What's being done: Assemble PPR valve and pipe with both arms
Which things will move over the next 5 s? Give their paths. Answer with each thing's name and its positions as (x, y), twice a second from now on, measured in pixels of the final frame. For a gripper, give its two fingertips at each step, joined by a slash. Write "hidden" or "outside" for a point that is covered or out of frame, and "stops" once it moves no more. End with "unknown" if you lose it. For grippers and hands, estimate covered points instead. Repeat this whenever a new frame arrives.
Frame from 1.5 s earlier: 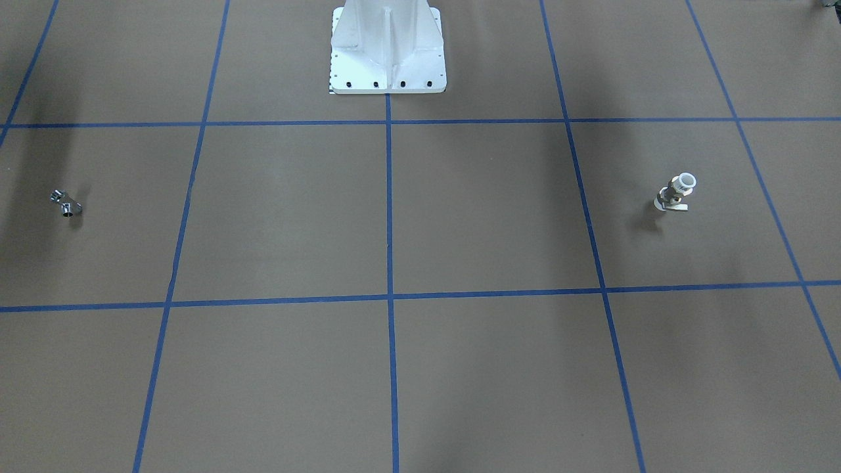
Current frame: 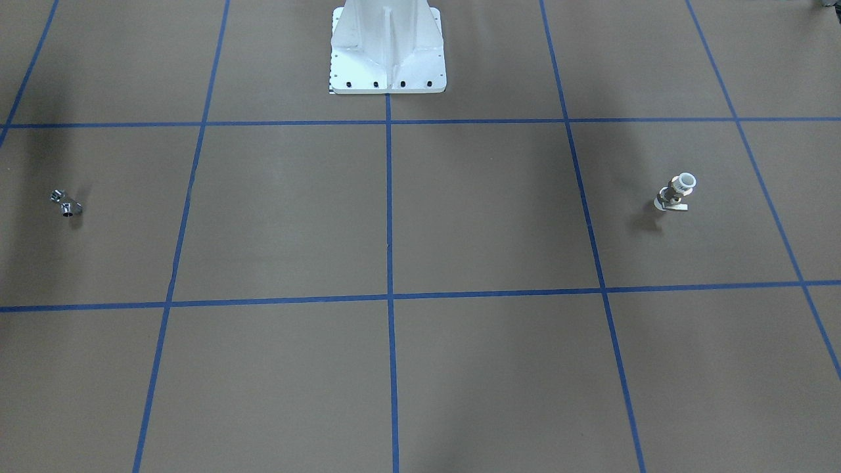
white PPR valve: (675, 192) (675, 192) (675, 192) (675, 192) (675, 192) (675, 192) (668, 193) (618, 201) (561, 208) (495, 215) (429, 222)
robot's left gripper: outside (839, 179)/(786, 166) (760, 183)/(713, 178) (720, 186)/(675, 184) (710, 189)/(666, 187) (699, 190)/(659, 188) (684, 190)/(662, 188) (649, 196)/(627, 194) (555, 201)/(531, 201) (459, 217)/(435, 218) (425, 220)/(401, 220)

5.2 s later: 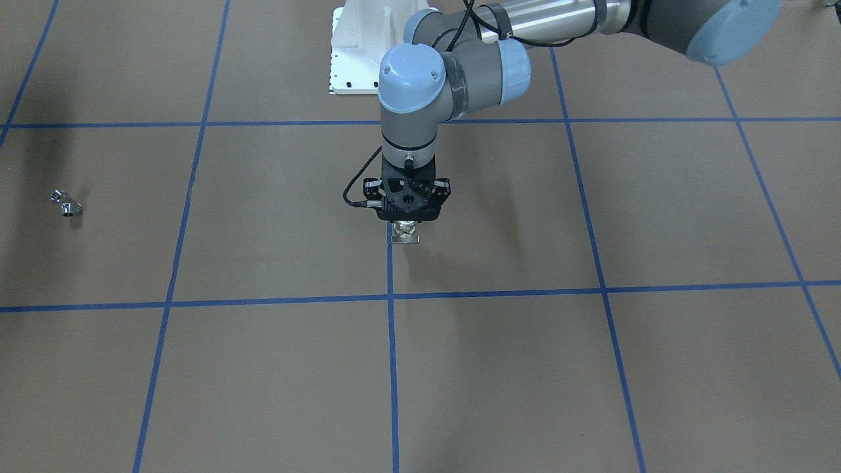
white PPR valve: (406, 225) (396, 222) (389, 222) stops
small chrome pipe fitting: (66, 204) (66, 204) (66, 204) (66, 204) (66, 204) (66, 204) (66, 204) (66, 204) (66, 204) (75, 205) (90, 207)
robot's left gripper: (418, 221)/(395, 220) (407, 218)/(384, 218) (400, 220)/(378, 220) (407, 220)/(374, 219) (412, 201)/(362, 197) (525, 172)/(471, 162) (696, 191)/(634, 177) (803, 194)/(733, 177) (808, 193)/(738, 175) stops
robot's right gripper: outside outside outside outside outside outside outside (48, 194)/outside (78, 200)/(29, 214) (85, 205)/(46, 216) (77, 206)/(63, 210)

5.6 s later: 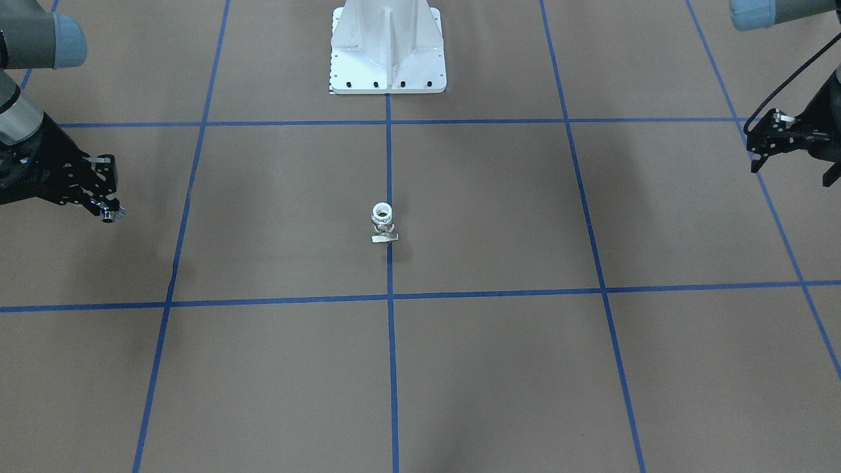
small chrome pipe fitting: (108, 209) (198, 197) (288, 185) (344, 184) (370, 191) (378, 201) stops
robot's left gripper: (825, 183)/(758, 170) outside outside stops
robot's right gripper: (116, 213)/(101, 217) (200, 218)/(183, 221) (298, 188)/(281, 189) (362, 183)/(346, 182) (386, 197)/(371, 195) (389, 205)/(374, 204) (391, 207)/(376, 205) stops

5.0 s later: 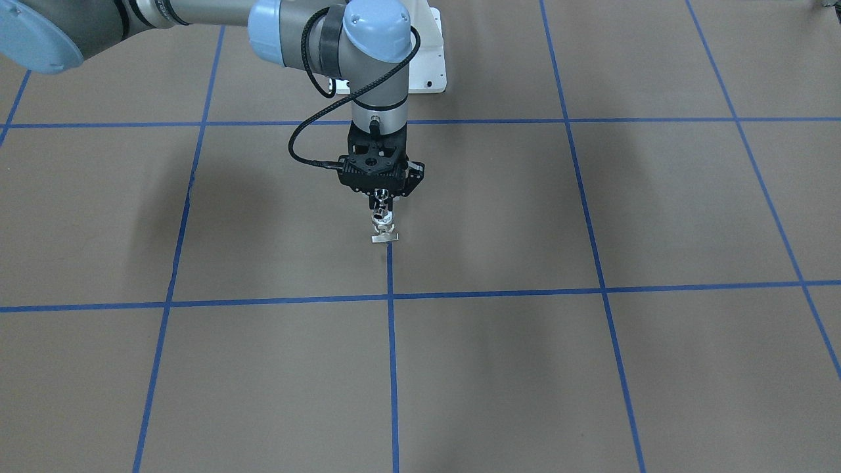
robot's right gripper: (391, 213)/(376, 211) (391, 212)/(377, 211) (392, 212)/(377, 211) (391, 212)/(377, 210) (391, 212)/(376, 210) (391, 212)/(376, 210) (399, 211)/(368, 209) (397, 212)/(367, 209) (395, 211)/(364, 208) (409, 198)/(361, 196) (369, 203)/(313, 203)

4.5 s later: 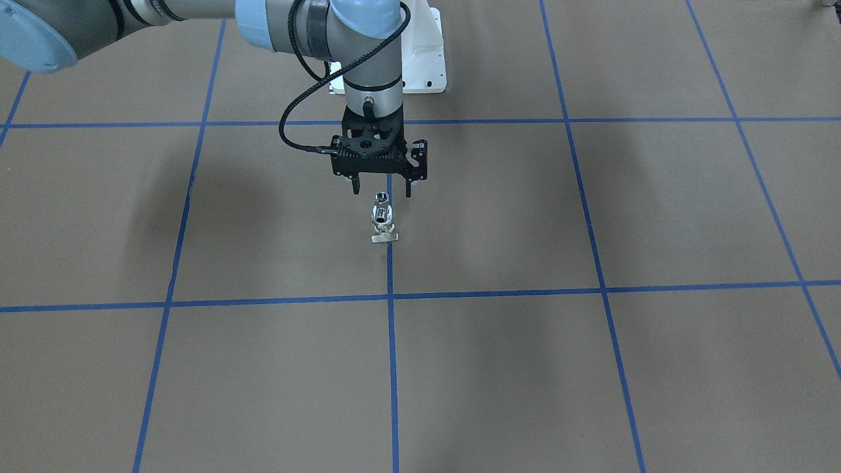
robot's right gripper: (408, 199)/(362, 197) (374, 202)/(318, 202) (252, 222)/(189, 228) (99, 231)/(28, 244) outside outside outside stops

